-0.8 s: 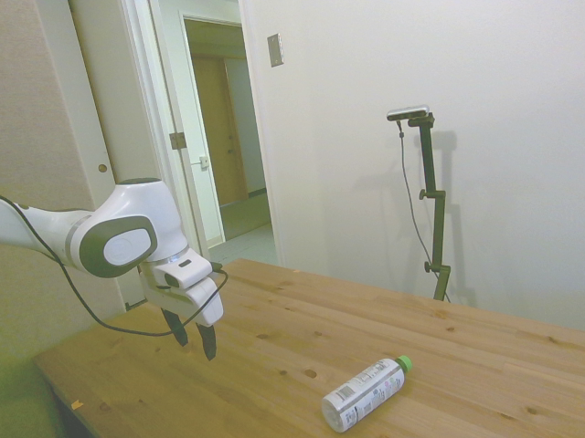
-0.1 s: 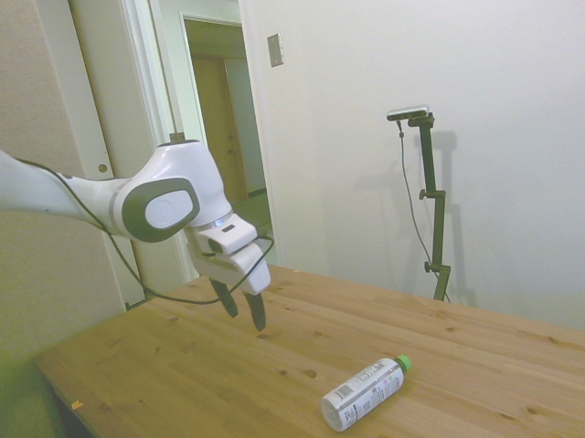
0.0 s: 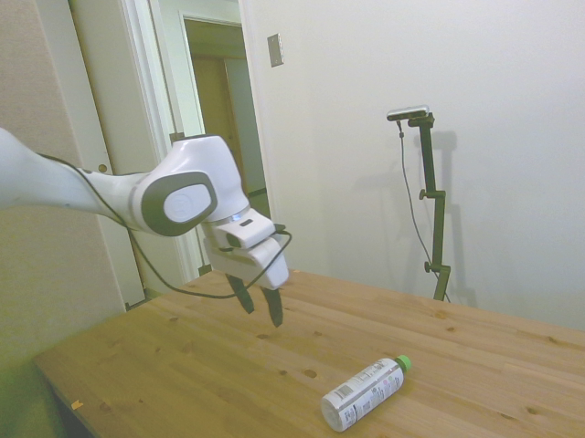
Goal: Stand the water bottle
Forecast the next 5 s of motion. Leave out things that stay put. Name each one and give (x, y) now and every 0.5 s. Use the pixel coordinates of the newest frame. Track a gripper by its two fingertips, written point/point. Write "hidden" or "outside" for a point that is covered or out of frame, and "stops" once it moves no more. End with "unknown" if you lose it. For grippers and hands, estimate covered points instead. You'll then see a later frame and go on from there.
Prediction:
white-labeled water bottle with green cap: (366, 393) (366, 393) (366, 393) (366, 393) (366, 393) (363, 392) (353, 380) (337, 355) (308, 322) (291, 303) (295, 299)
gripper: (276, 321)/(250, 310) (366, 329)/(334, 317) (410, 347)/(376, 334) (416, 372)/(383, 358) (414, 375)/(381, 361) (412, 375)/(382, 361) (403, 373)/(387, 365) (379, 336)/(370, 332) (330, 275)/(324, 273) (309, 266)/(305, 263) (308, 262)/(305, 259)

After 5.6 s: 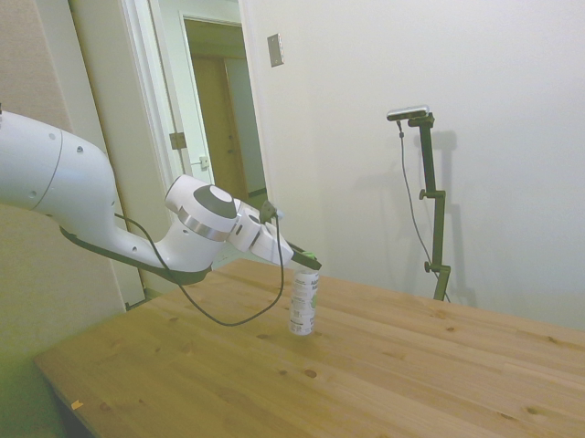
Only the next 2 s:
gripper: (317, 264)/(314, 261) (318, 271)/(315, 267) (317, 271)/(314, 267) (310, 269)/(305, 261) (279, 265)/(269, 254)

